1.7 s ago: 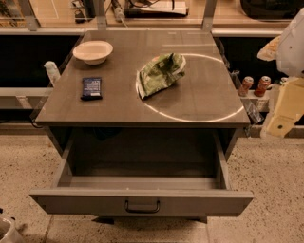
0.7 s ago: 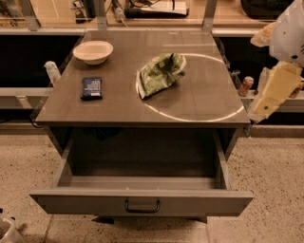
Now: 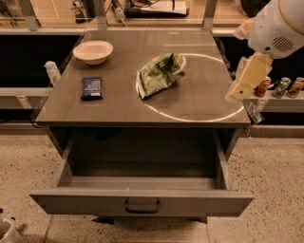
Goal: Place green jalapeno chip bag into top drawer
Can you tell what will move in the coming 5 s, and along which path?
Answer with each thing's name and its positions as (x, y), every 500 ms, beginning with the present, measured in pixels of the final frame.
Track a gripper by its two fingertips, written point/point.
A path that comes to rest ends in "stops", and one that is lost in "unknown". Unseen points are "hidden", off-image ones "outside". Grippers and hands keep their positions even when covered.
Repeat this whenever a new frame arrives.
robot gripper with yellow fingers: (230, 100)/(234, 33) (226, 99)/(233, 35) (213, 98)/(217, 38) (195, 97)/(195, 42) (177, 96)/(172, 46) (180, 96)/(176, 46) (183, 93)/(182, 43) (182, 90)/(184, 41) (176, 87)/(180, 42) (167, 84)/(171, 47) (163, 78)/(168, 51)

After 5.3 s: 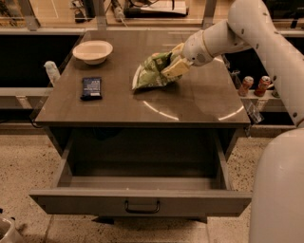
green jalapeno chip bag: (157, 72) (158, 69) (161, 72) (166, 77) (167, 88) (162, 103) (161, 107) (159, 128) (160, 152) (165, 161) (168, 162)
robot gripper with yellow fingers: (162, 73)/(169, 55) (164, 71)/(168, 58) (168, 75)/(171, 62) (174, 79)/(178, 66) (176, 92)/(180, 80) (171, 107)/(175, 97) (170, 112)/(174, 102) (169, 134)/(173, 122) (170, 158)/(174, 147) (173, 165)/(178, 155) (175, 166)/(180, 157)

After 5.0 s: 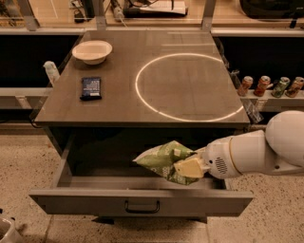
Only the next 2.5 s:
green jalapeno chip bag: (168, 162) (169, 159) (169, 158) (169, 158) (174, 166) (179, 174)
robot gripper with yellow fingers: (175, 166)/(180, 157) (175, 161)/(179, 153) (174, 159)/(178, 151) (174, 159)/(179, 151) (171, 162)/(179, 151) (168, 164)/(180, 150)

